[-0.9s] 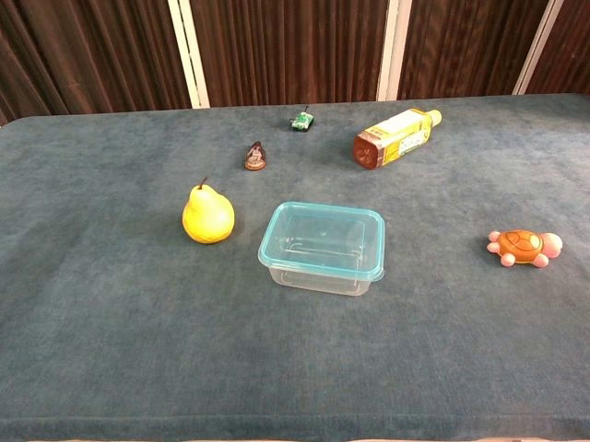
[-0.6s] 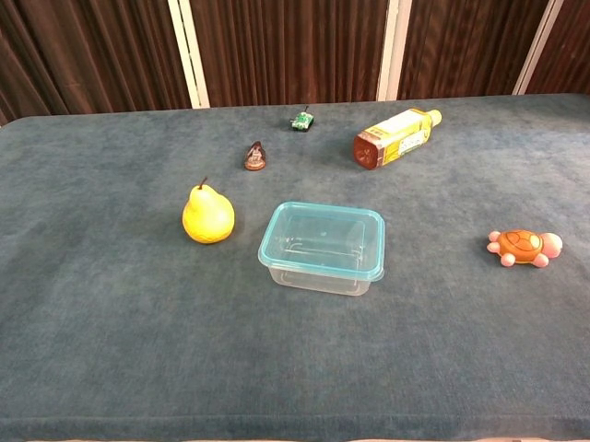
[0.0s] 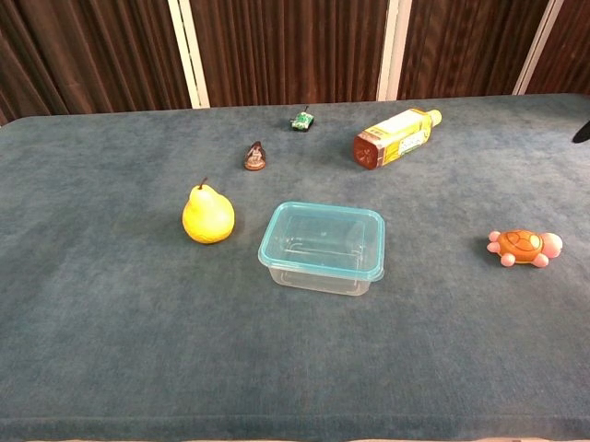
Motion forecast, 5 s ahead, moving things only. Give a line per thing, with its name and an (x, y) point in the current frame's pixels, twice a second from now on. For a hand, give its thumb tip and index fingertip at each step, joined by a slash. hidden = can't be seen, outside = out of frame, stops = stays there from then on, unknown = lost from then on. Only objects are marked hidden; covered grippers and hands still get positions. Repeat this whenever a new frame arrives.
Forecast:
orange and pink toy turtle: (524, 248) (524, 248) (524, 248) (524, 246) (531, 241) (536, 233) (536, 250) (537, 251) (537, 251) (537, 248) (543, 243)
five-fingered robot hand: (588, 210)/(573, 141) (551, 242)/(521, 175) (535, 261)/(502, 202) (525, 261)/(506, 222) (526, 251)/(514, 230) (526, 241)/(519, 222) (551, 283)/(508, 192) (560, 276)/(521, 204) (547, 277)/(523, 230) (537, 261)/(525, 235) (536, 250)/(531, 231)

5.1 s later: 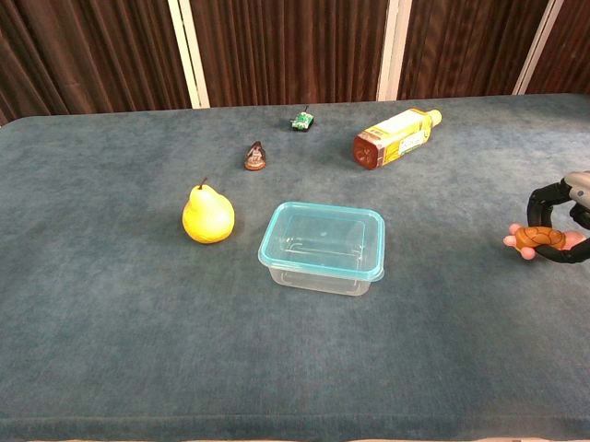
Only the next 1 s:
five-fingered robot hand: (536, 249)/(532, 229) (558, 281)/(515, 188) outside

